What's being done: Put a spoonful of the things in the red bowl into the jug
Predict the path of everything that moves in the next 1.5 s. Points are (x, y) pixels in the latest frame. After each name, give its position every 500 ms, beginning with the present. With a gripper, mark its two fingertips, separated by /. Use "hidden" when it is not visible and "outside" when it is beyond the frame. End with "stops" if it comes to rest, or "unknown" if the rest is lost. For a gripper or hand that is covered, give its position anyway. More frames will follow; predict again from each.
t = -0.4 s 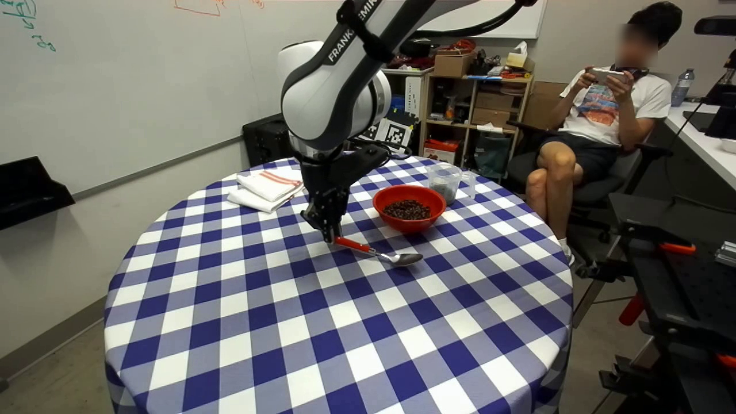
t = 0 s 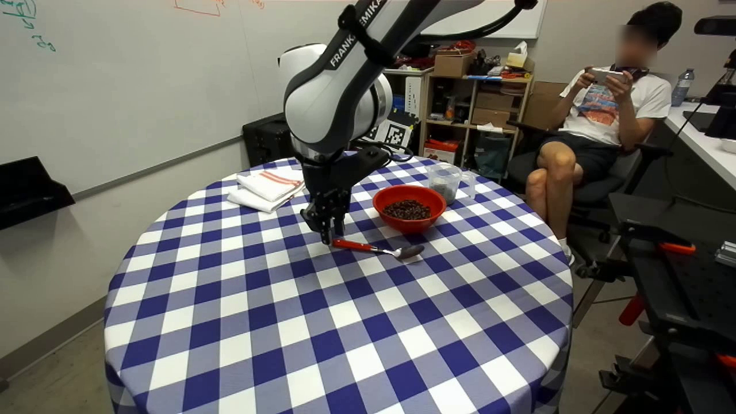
gripper: (341, 235)/(331, 244) (341, 214)/(318, 233) (357, 178)/(336, 195) (396, 142)/(382, 156)

